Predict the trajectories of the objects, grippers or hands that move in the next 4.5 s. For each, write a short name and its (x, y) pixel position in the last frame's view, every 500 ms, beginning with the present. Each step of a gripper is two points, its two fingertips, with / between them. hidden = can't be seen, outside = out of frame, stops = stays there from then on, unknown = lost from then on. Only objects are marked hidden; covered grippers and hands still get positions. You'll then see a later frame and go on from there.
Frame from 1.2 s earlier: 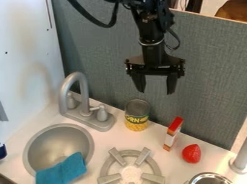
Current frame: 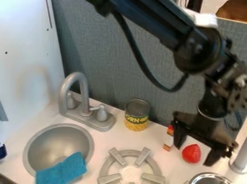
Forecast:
silver pot lid: (210, 181) (210, 181) (210, 181) (210, 181) (211, 181) (211, 182) (188, 174) (160, 166) (135, 164) (131, 168)
black robot gripper: (178, 148)/(206, 165) (191, 167)/(221, 180) (198, 176)/(229, 183) (201, 182)/(231, 183) (207, 183)/(225, 183) (211, 183)/(217, 183) (186, 177)/(192, 179) (156, 170)/(163, 172) (130, 166)/(137, 169) (127, 171)/(134, 173)

